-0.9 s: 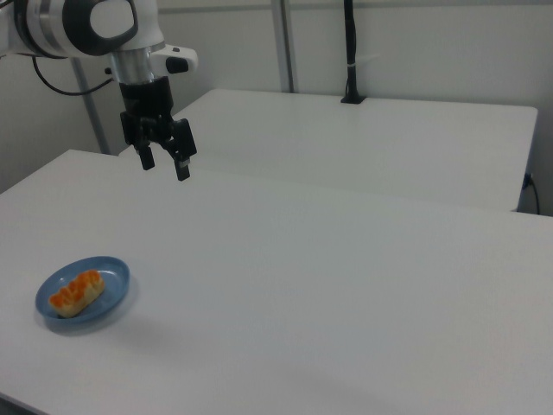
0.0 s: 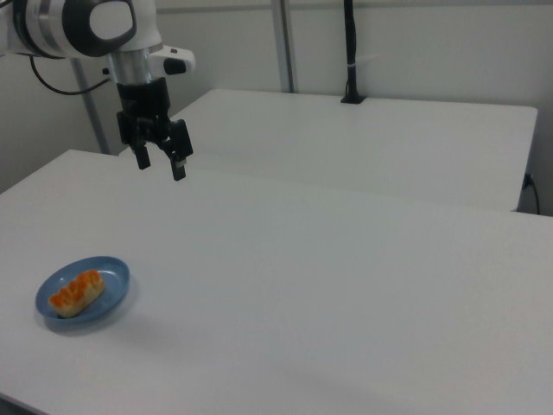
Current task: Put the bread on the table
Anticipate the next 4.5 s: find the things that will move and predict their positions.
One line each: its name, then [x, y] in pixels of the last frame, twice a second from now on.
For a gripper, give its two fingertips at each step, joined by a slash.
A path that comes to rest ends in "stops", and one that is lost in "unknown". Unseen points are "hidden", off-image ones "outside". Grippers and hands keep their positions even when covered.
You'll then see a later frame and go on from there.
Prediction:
golden bread roll: [77, 294] [77, 294] [77, 294] [78, 289] [91, 245] [103, 210] [119, 218] [135, 227] stops
gripper: [179, 179]/[147, 169] [133, 196]/[102, 187] [87, 258]/[59, 250] [86, 295]/[61, 289] [86, 282]/[76, 280] [110, 203]/[103, 201] [138, 219]/[130, 216] [151, 223]/[129, 216] [158, 181]/[133, 175] [174, 175]/[139, 170]

